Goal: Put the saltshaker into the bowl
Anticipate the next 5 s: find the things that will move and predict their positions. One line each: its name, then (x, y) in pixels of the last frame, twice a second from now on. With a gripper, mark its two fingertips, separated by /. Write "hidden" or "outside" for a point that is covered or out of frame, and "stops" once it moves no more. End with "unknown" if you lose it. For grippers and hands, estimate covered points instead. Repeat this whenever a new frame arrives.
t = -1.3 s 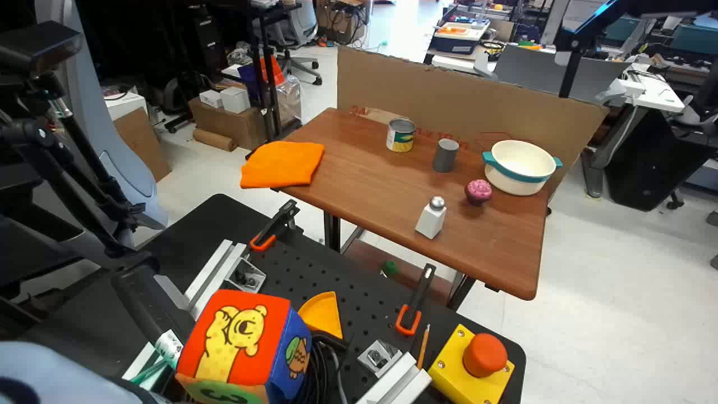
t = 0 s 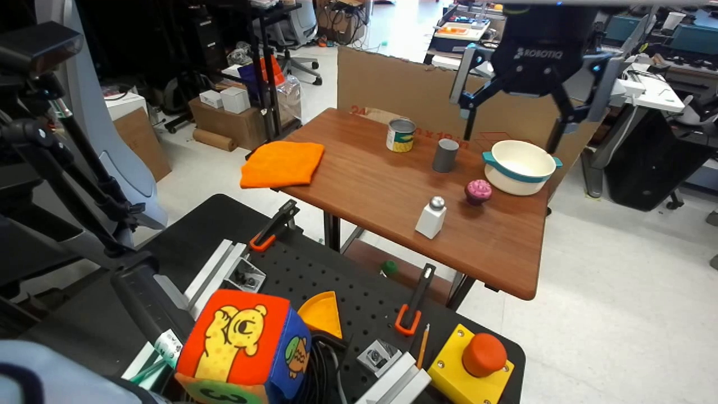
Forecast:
white saltshaker with silver cap: (431, 218) (431, 218) (431, 218) (427, 215) (424, 204) (446, 175) (492, 131) (538, 87) (542, 96) (524, 131) (515, 152)
gripper: (544, 152)/(470, 140) (462, 188)/(412, 164) (444, 220)/(399, 195) (440, 217)/(408, 199) (434, 212)/(418, 203) (450, 153)/(433, 144) (523, 66)/(504, 57) (560, 65)/(543, 56) (553, 101)/(538, 93) (534, 133)/(521, 125) (526, 158)/(514, 148)

